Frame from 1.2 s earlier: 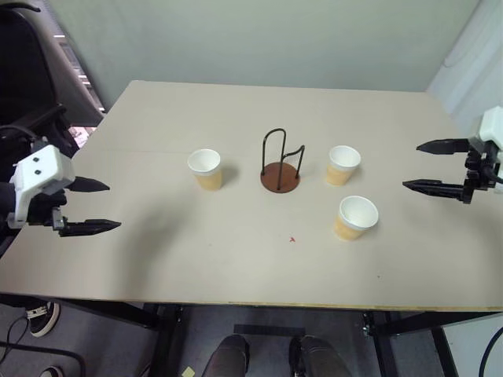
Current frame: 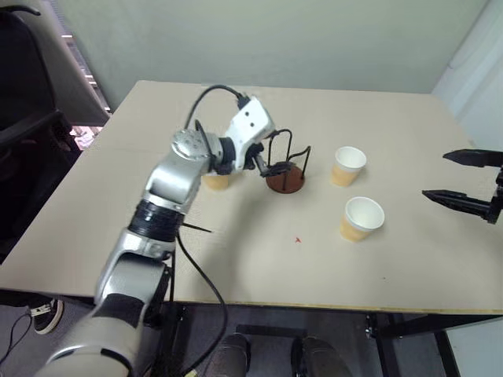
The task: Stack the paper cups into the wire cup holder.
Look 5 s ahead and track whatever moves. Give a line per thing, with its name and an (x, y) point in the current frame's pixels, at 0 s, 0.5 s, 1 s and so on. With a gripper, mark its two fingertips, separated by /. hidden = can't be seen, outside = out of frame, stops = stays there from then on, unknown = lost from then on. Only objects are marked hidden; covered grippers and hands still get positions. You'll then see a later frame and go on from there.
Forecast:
wire cup holder with wooden base: (287, 166) (291, 167) (296, 176) (289, 221) (296, 224) (303, 228) (301, 228) (300, 228) (299, 227) (298, 227) (295, 226)
yellow and white paper cup: (362, 218) (366, 219) (371, 220) (377, 223) (374, 221) (370, 220) (366, 219) (362, 214) (332, 212) (303, 210) (297, 220)
yellow and white paper cup: (347, 166) (351, 167) (356, 167) (361, 168) (357, 167) (353, 167) (350, 166) (350, 166) (348, 165) (347, 165) (344, 164)
yellow and white paper cup: (214, 170) (219, 170) (221, 170) (224, 170) (220, 171) (217, 172) (214, 173) (214, 173) (213, 172) (211, 172) (208, 172)
left gripper: (280, 133)/(296, 165) (289, 150)/(301, 174) (297, 177)/(302, 186) (284, 227)/(281, 232) (291, 228)/(285, 250) (298, 229)/(289, 269) (261, 199)/(262, 238) (240, 173)/(247, 212) (235, 175)/(242, 214) (230, 177)/(237, 216) (229, 181)/(237, 220)
right gripper: (442, 156)/(421, 192) (464, 161)/(438, 197) (472, 163)/(444, 200) (473, 163)/(445, 200) (447, 174)/(424, 212) (421, 185)/(403, 224) (380, 210)/(370, 234) (359, 218)/(352, 226) (338, 208)/(336, 222) (317, 198)/(320, 218) (332, 170)/(330, 200)

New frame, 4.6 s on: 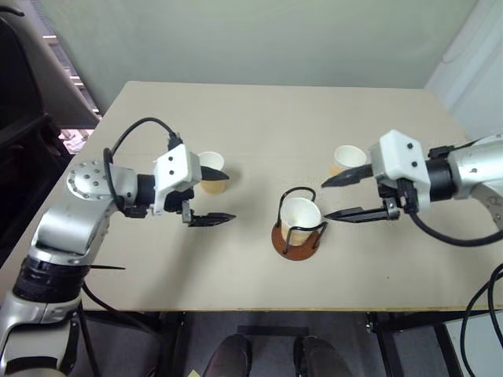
yellow and white paper cup: (347, 165) (343, 164) (342, 164) (341, 147) (322, 164) (299, 202) (294, 217) (297, 218) (299, 219) stops
yellow and white paper cup: (211, 172) (207, 172) (205, 172) (204, 172) (204, 172) (204, 171) (207, 171) (221, 166) (252, 157) (283, 147) (294, 177)
left gripper: (229, 177)/(236, 216) (229, 182)/(237, 220) (227, 184)/(236, 223) (229, 187)/(237, 226) (233, 192)/(239, 231) (233, 193)/(238, 232) (196, 160)/(206, 196) (206, 147)/(215, 180) (237, 146)/(247, 178) (267, 146)/(279, 175) (284, 170)/(285, 199)
right gripper: (321, 186)/(323, 216) (334, 166)/(332, 196) (342, 162)/(336, 182) (355, 150)/(336, 170) (340, 166)/(319, 189) (309, 189)/(311, 223) (326, 155)/(343, 209) (341, 145)/(356, 205) (347, 151)/(356, 209) (353, 156)/(356, 212) (360, 163)/(358, 219)

